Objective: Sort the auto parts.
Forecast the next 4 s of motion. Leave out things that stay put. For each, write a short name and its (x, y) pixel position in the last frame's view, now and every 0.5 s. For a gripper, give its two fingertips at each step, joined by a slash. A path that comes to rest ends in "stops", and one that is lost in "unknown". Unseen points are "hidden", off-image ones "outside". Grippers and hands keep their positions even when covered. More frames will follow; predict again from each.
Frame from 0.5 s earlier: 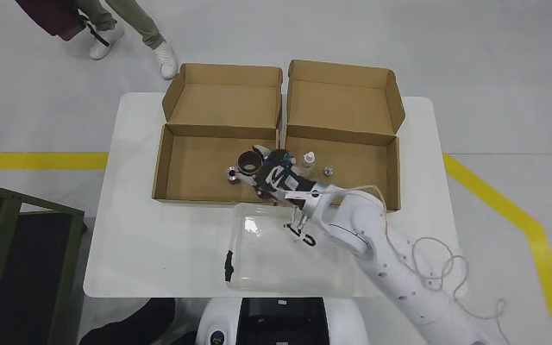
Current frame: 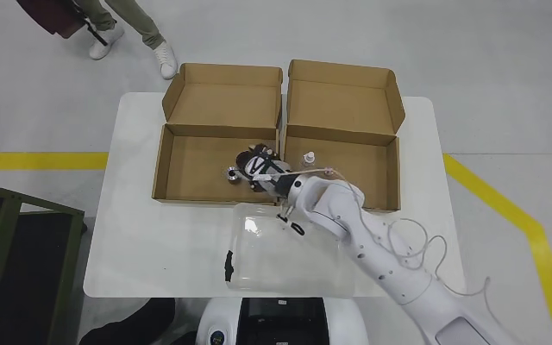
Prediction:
black cylindrical part: (247, 166) (249, 170) (251, 175) (254, 179) stops
robot's right gripper: (236, 171)/(251, 150) (238, 176)/(252, 156) (238, 179)/(250, 160) (235, 191)/(258, 155) (229, 183)/(264, 132) (286, 184)/(331, 135) (353, 196)/(408, 162) (397, 218)/(456, 194) (403, 221)/(461, 199)

